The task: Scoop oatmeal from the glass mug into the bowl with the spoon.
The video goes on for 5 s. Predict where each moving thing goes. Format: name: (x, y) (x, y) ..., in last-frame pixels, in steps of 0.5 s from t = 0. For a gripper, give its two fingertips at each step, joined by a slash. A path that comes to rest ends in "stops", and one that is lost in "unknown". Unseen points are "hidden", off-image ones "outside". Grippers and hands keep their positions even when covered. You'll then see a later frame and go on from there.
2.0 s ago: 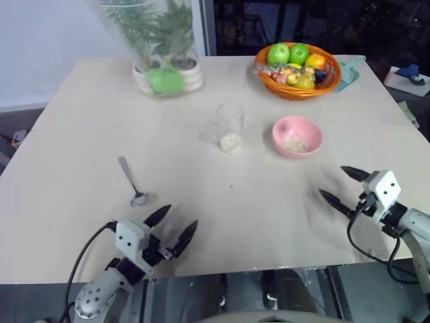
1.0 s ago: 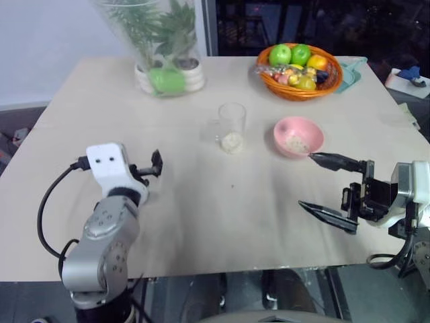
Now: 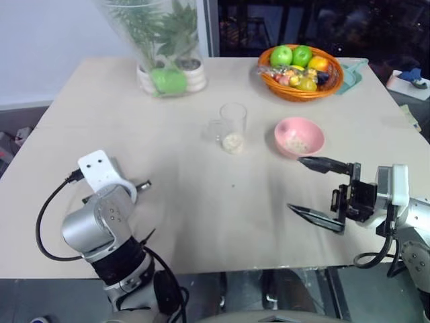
metal spoon: (128, 182) (151, 126) (218, 142) (242, 164) (243, 164) (244, 165) (256, 160) (266, 154) (266, 155) (262, 160) (259, 164)
left gripper: (124, 180)/(128, 179) (151, 124)/(155, 125) (215, 146)/(218, 148) (237, 165)/(239, 168) (213, 145)/(225, 149) (189, 126)/(212, 130) (184, 121)/(209, 128) (177, 127)/(202, 136) (176, 142)/(201, 155) (181, 153)/(203, 171) (186, 164)/(205, 187)
right gripper: (287, 204)/(298, 159) (282, 156)/(306, 125) (263, 157)/(281, 135) (247, 156)/(258, 144) (252, 158)/(260, 149) (257, 159)/(262, 155) (265, 162)/(270, 157) (277, 171)/(285, 164) (282, 178)/(289, 170) (275, 186)/(280, 178) (269, 195)/(272, 186)

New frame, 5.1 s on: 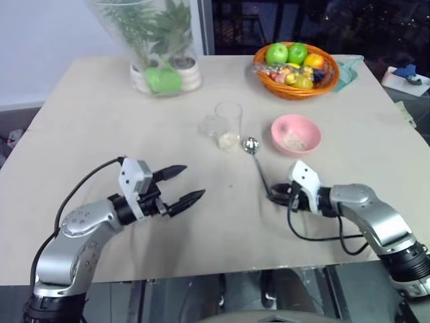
metal spoon: (258, 165) (252, 165) (248, 165) (249, 165) (252, 165) (256, 165) (254, 167) (251, 168) (242, 175) (232, 183) (225, 189)
left gripper: (187, 166)/(206, 190) (190, 161)/(208, 185) (188, 165)/(207, 188) (187, 165)/(206, 188) (185, 167)/(204, 189) (183, 169)/(203, 190) (183, 167)/(203, 188) (183, 166)/(202, 188) (192, 166)/(205, 191) (204, 166)/(209, 194) (215, 169)/(214, 196)
right gripper: (267, 196)/(270, 188) (250, 180)/(257, 175) (253, 177)/(257, 173) (244, 171)/(247, 167) (248, 173)/(252, 169) (253, 175)/(257, 170) (262, 194)/(265, 188) (247, 175)/(251, 168) (248, 188)/(253, 172) (253, 205)/(258, 178) (260, 218)/(266, 182)

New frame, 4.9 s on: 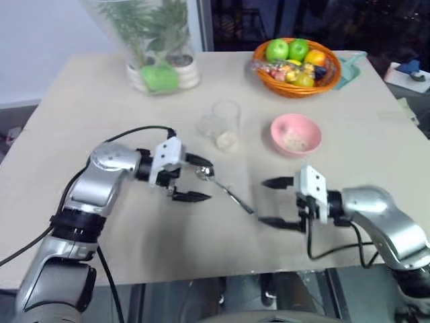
metal spoon: (224, 189) (225, 189) (231, 187) (232, 187) (234, 186) (233, 190) (259, 164) (269, 134) (267, 131) (269, 134) (267, 137)
left gripper: (213, 166)/(212, 197) (224, 181)/(222, 189) (230, 183)/(228, 187) (232, 181)/(228, 191) (233, 179)/(227, 195) (231, 187)/(230, 190) (255, 162)/(255, 165) (265, 135)/(265, 137) (262, 132)/(263, 135) (263, 136)/(263, 139) (262, 138)/(262, 141)
right gripper: (257, 219)/(261, 183) (272, 216)/(284, 177) (275, 210)/(292, 174) (280, 216)/(298, 181) (285, 222)/(304, 188) (289, 221)/(309, 188) (292, 194)/(316, 176) (265, 138)/(288, 136) (267, 125)/(287, 123) (276, 121)/(282, 120) (274, 122)/(279, 120)

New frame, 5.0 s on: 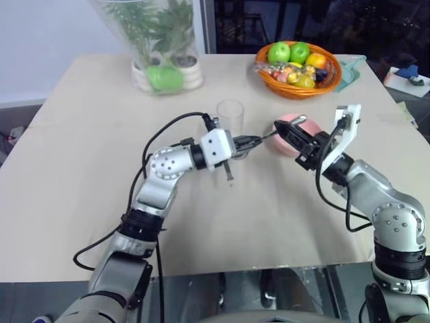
metal spoon: (267, 137) (282, 142) (287, 143) (288, 143) (293, 78) (280, 90) (273, 104) (277, 103) (279, 104) (293, 101) (307, 98)
glass mug with oatmeal: (228, 129) (228, 129) (228, 129) (230, 120) (233, 114) (250, 111) (259, 115) (262, 115) stops
left gripper: (262, 138)/(262, 141) (198, 112)/(222, 129) (191, 124)/(218, 130) (210, 109)/(214, 110) (211, 100)/(215, 102) (229, 93)/(232, 95) (241, 95)/(243, 97) (245, 94)/(248, 96) (246, 95)/(249, 97) (248, 94)/(251, 96) (250, 93)/(252, 95)
right gripper: (274, 122)/(279, 120) (291, 127)/(295, 124) (295, 129)/(299, 127) (296, 128)/(300, 125) (301, 59)/(305, 56) (275, 81)/(279, 77) (264, 99)/(268, 95) (279, 90)/(283, 86) (281, 92)/(285, 90) (298, 91)/(302, 88) (315, 89)/(319, 85)

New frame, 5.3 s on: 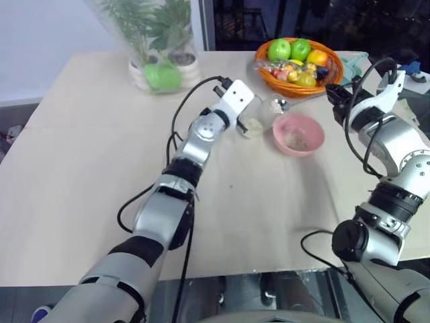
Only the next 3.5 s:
metal spoon: (316, 96) (326, 99) (336, 105) (324, 98) (311, 81) (265, 97) (220, 109) (189, 130)
glass mug with oatmeal: (263, 114) (263, 113) (263, 113) (256, 115) (245, 119) (231, 119) (212, 120) (181, 136)
left gripper: (251, 93)/(253, 95) (252, 92)/(255, 94) (253, 92)/(255, 94) (242, 96)/(245, 98) (226, 102)/(230, 104) (212, 107)/(215, 109) (191, 112)/(194, 113) (160, 130)/(163, 131)
right gripper: (326, 87)/(329, 84) (334, 90)/(337, 87) (341, 96)/(344, 92) (329, 86)/(334, 83) (322, 65)/(327, 62) (289, 105)/(302, 94) (267, 153)/(288, 131) (288, 194)/(310, 162)

